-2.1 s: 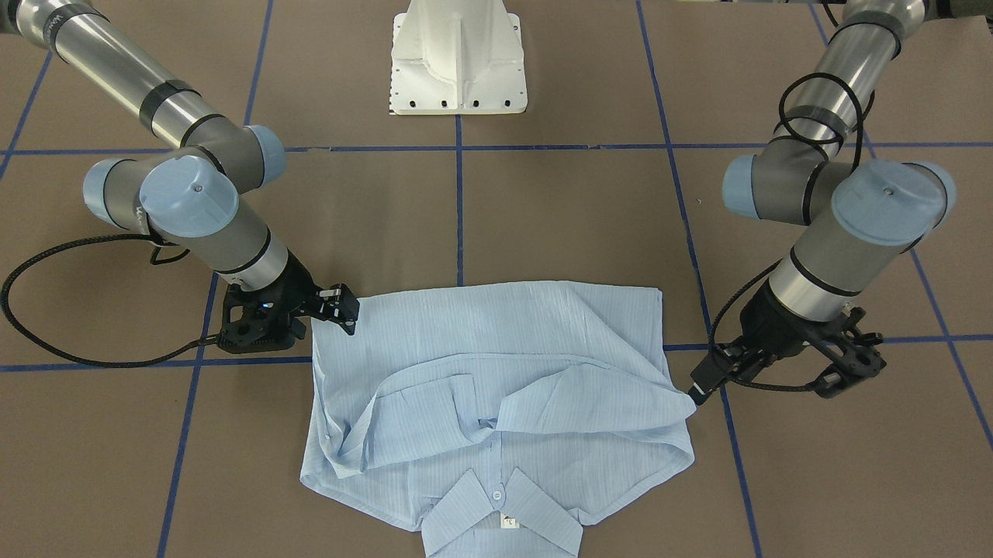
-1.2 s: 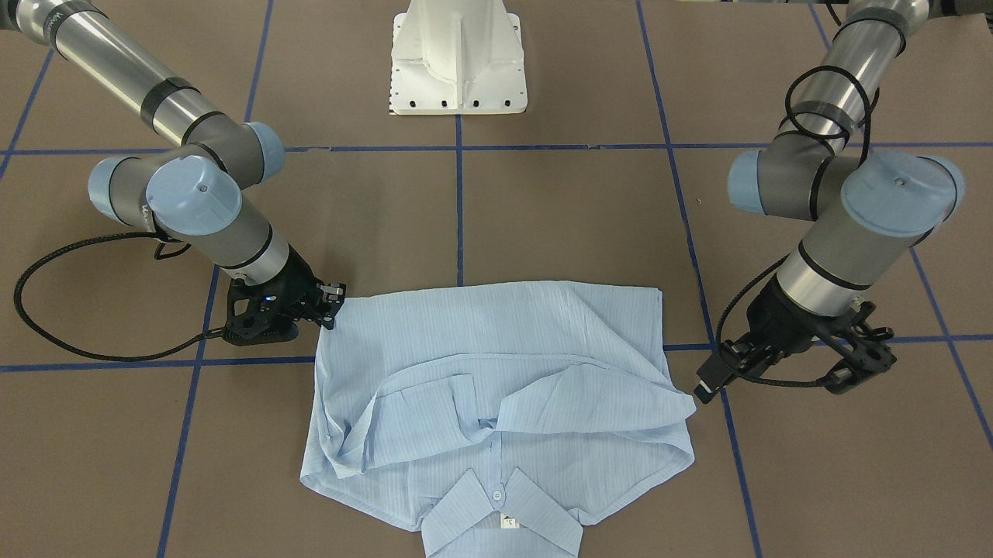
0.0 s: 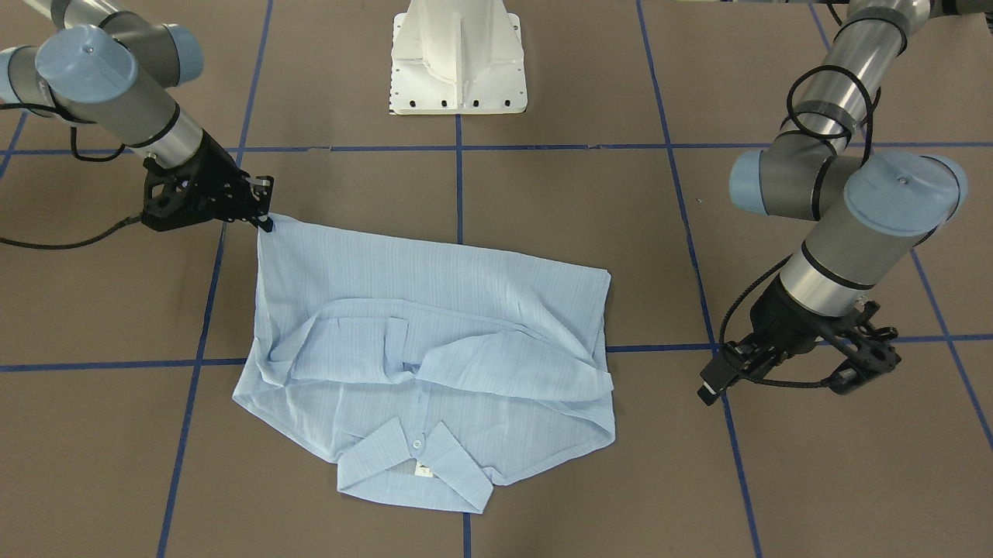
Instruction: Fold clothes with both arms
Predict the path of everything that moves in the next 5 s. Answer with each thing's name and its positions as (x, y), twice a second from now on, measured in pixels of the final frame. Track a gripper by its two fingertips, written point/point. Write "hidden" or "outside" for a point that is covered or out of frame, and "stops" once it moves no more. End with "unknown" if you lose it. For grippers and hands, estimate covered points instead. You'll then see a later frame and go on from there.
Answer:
light blue shirt: (424, 358) (378, 285) (348, 238) (348, 239) (348, 241) (348, 242) (348, 242) (350, 241) (352, 240) (382, 262) (413, 284)
robot's left gripper: (749, 380)/(705, 399) (750, 376)/(706, 395) (742, 366)/(697, 382) (652, 305)/(605, 318) (552, 249)/(512, 264) (535, 237)/(499, 250) (531, 233)/(500, 244) (520, 238)/(510, 242) (530, 231)/(530, 231) (554, 248)/(553, 248) (572, 362)/(572, 362)
robot's right gripper: (269, 228)/(269, 228) (252, 120)/(252, 120) (291, 66)/(282, 71) (341, 95)/(298, 121) (328, 129)/(280, 155) (333, 136)/(284, 162) stops

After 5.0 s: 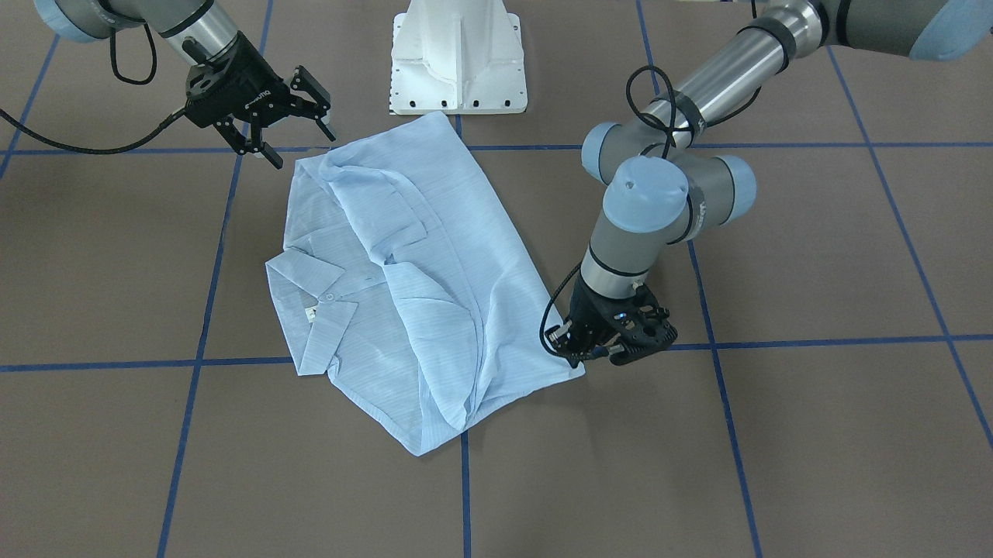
light blue shirt: (413, 284) (433, 310) (447, 327) stops
robot's left gripper: (572, 361)/(572, 361) (579, 440)/(579, 440) (592, 460)/(576, 465) (672, 443)/(620, 453) (725, 386)/(675, 390) (730, 378)/(679, 382) stops
robot's right gripper: (333, 141)/(284, 167) (333, 148)/(283, 172) (352, 161)/(304, 185) (410, 190)/(358, 211) (470, 214)/(421, 235) (481, 214)/(444, 231) (478, 217)/(446, 232) (465, 226)/(454, 231) (466, 225)/(456, 230) (476, 218)/(446, 232) (473, 218)/(447, 231)

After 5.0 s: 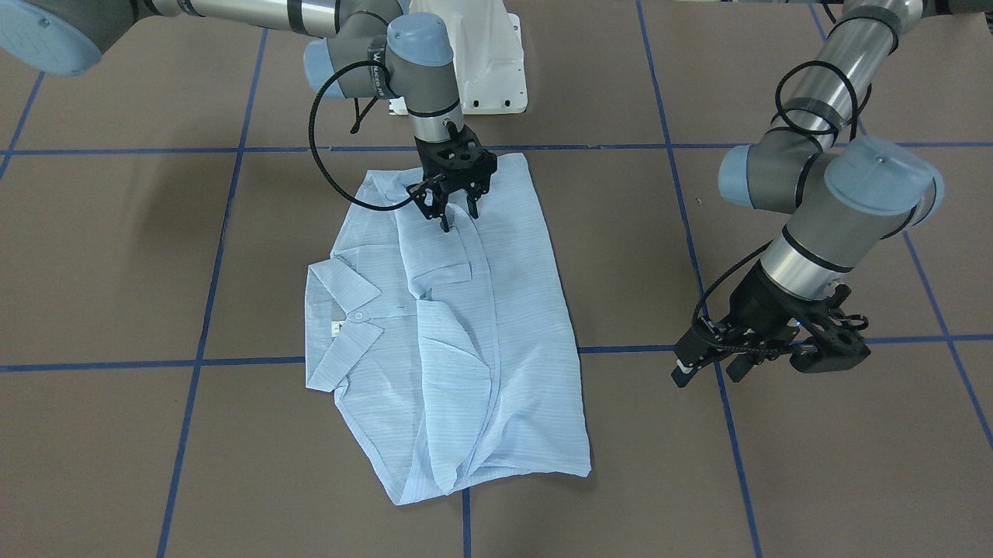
robot's right gripper: (473, 218)/(447, 231) (462, 225)/(458, 227) (455, 230)/(455, 230) (369, 228)/(369, 229) (320, 222)/(304, 227) (371, 238)/(315, 255) (431, 309)/(373, 325) (458, 359)/(403, 376) (446, 379)/(392, 396) (433, 389)/(378, 408) (377, 420)/(318, 440)

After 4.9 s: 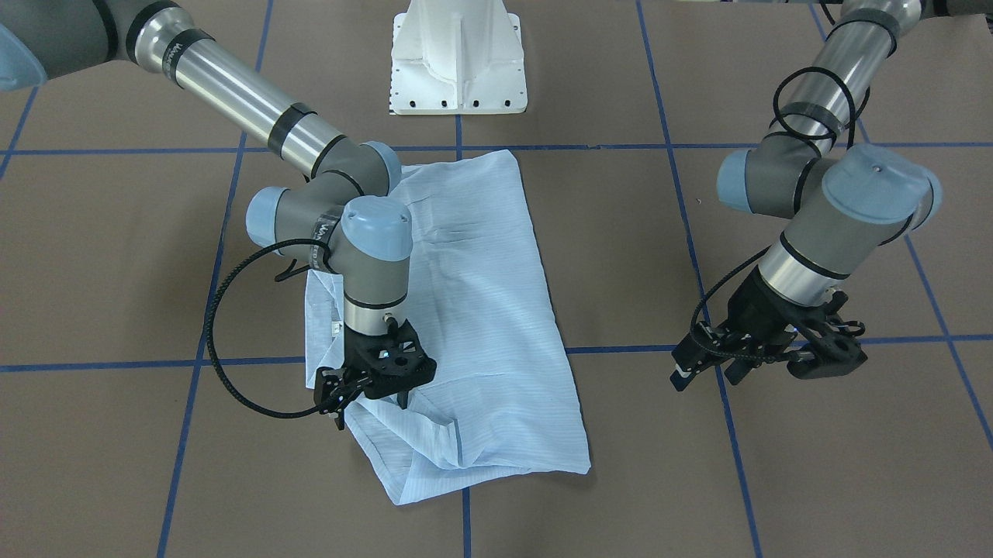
robot's left gripper: (727, 381)/(677, 386) (720, 380)/(668, 384) (713, 373)/(660, 377) (705, 353)/(650, 354) (700, 346)/(645, 346) (642, 269)/(594, 268) (564, 184)/(524, 190) (522, 152)/(485, 164) (520, 154)/(487, 166) (511, 161)/(492, 168) (502, 167)/(501, 167)
robot's right gripper: (400, 408)/(343, 427) (315, 452)/(249, 478) (334, 442)/(268, 473) (369, 410)/(307, 441) (392, 394)/(333, 423) (368, 328)/(313, 356) (351, 249)/(297, 264) (343, 205)/(290, 214) (346, 198)/(292, 207) stops

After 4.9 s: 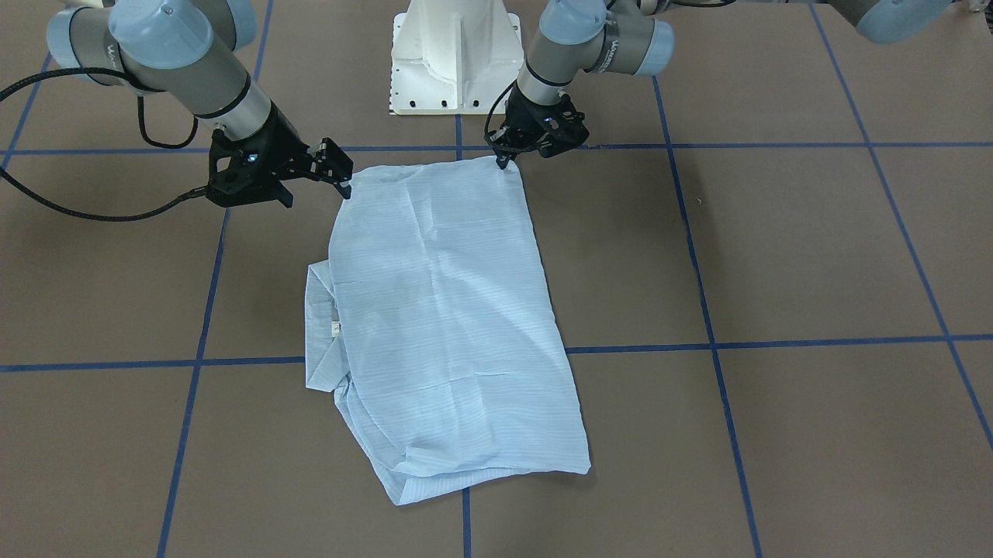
light blue shirt: (444, 325) (444, 325) (444, 325) (444, 325) (444, 325) (444, 325) (444, 325) (444, 325) (444, 325) (444, 325) (444, 302)
robot's right gripper: (348, 196)/(294, 204) (370, 189)/(319, 192) (400, 177)/(353, 166) (403, 176)/(359, 159) (400, 181)/(356, 163) (399, 183)/(356, 166) (399, 182)/(356, 165) (397, 183)/(355, 165) (388, 181)/(369, 173) (384, 176)/(383, 176) (395, 162)/(394, 162)

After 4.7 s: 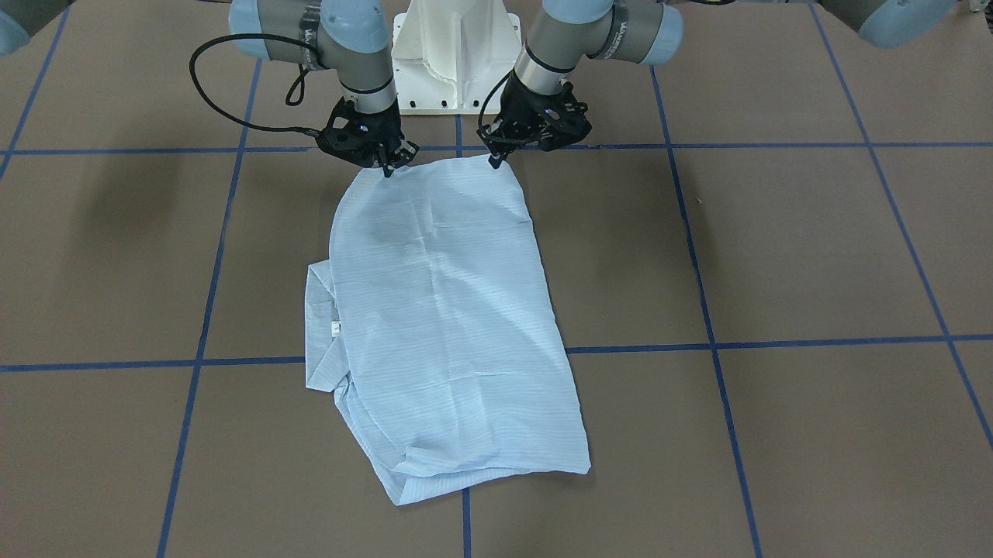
light blue shirt: (444, 325) (444, 285) (445, 244) (445, 204) (444, 216) (444, 234) (445, 261) (445, 274) stops
robot's left gripper: (494, 166)/(493, 166) (497, 128)/(497, 128) (511, 83)/(511, 83) (523, 45)/(522, 45) (516, 59)/(516, 59) (533, 132)/(532, 132) (546, 227)/(546, 227) (550, 266)/(549, 266) (547, 293)/(546, 294) (547, 309)/(545, 310) (573, 307)/(541, 323)
robot's right gripper: (388, 174)/(388, 174) (399, 147)/(398, 147) (408, 75)/(407, 75) (408, 34)/(407, 34) (407, 59)/(406, 59) (401, 140)/(400, 140) (410, 222)/(409, 221) (409, 284)/(408, 284) (406, 311)/(405, 311) (413, 329)/(412, 329) (434, 343)/(397, 343)

